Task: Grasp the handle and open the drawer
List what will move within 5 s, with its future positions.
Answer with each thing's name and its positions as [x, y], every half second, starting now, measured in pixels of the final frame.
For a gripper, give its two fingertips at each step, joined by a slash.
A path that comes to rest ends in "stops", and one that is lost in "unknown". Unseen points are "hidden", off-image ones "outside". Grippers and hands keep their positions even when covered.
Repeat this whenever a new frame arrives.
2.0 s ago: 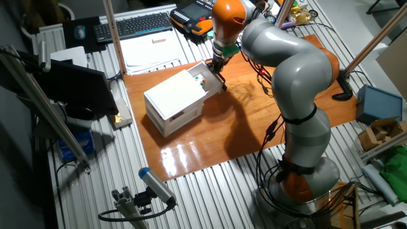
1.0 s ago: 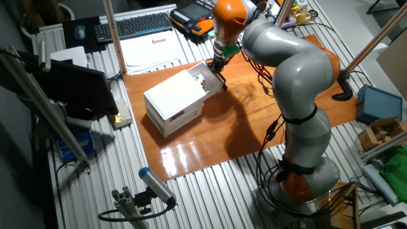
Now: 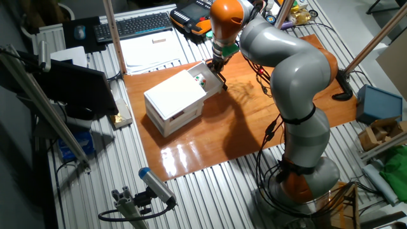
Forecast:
gripper: [216, 72]/[217, 71] [216, 71]/[217, 71] [217, 70]/[218, 69] [219, 69]/[220, 68] [220, 68]/[221, 68] [221, 68]/[221, 67] [221, 67]/[222, 67] [222, 67]/[223, 67] [220, 68]/[225, 66] stops

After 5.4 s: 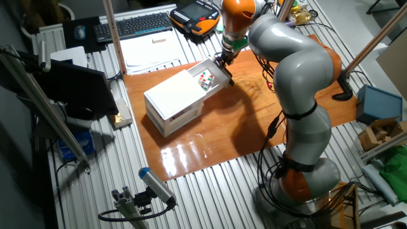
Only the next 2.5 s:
gripper: [221, 67]/[226, 65] [222, 67]/[226, 64] [224, 65]/[227, 63] [227, 63]/[227, 63] [231, 62]/[231, 62] [231, 63]/[231, 63]

